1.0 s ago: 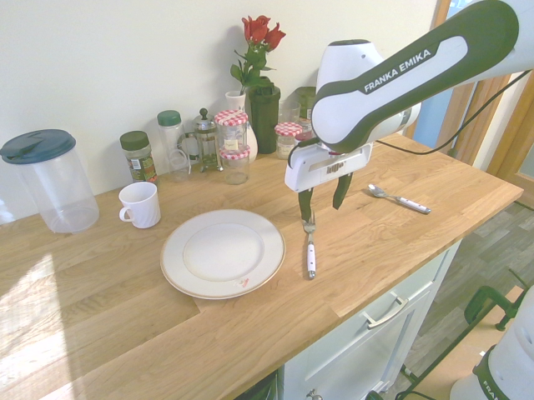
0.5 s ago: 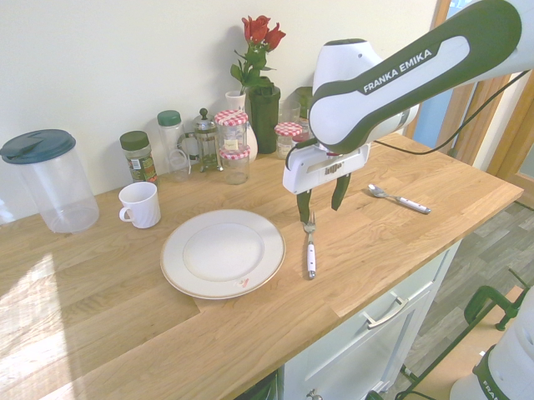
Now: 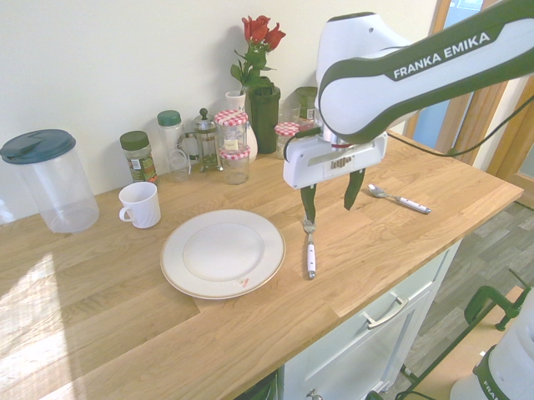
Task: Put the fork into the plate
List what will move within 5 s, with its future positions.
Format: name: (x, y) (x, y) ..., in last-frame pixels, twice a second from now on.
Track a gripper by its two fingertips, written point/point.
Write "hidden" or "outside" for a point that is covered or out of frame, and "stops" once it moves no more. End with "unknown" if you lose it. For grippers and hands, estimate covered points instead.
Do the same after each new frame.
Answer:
white-handled fork: (310, 245) (310, 245) (310, 245) (310, 245) (310, 245) (315, 244) (322, 242) (323, 240) (326, 221) (292, 207) (244, 230)
gripper: (347, 203)/(314, 215) (358, 235)/(320, 244) (351, 246)/(312, 252) (346, 252)/(308, 255) (343, 253)/(305, 255) (339, 255)/(310, 256) (332, 254)/(320, 254) (329, 252)/(324, 252) (331, 233)/(327, 233) (302, 217)/(298, 217) (249, 237)/(245, 238)

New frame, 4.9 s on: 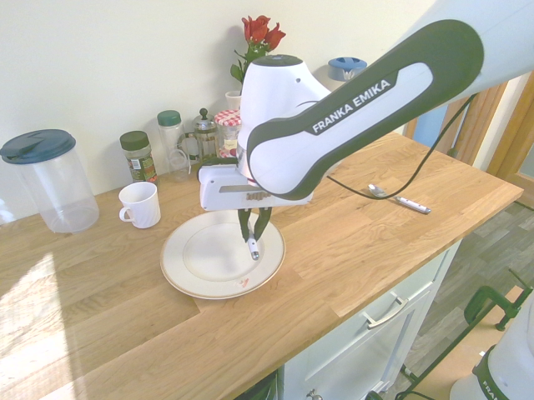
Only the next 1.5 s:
white-handled fork: (248, 225) (235, 245) (232, 253) (232, 253)
gripper: (258, 234)/(253, 234) (240, 253)/(236, 253) (240, 262)/(235, 263) (240, 263)/(236, 264)

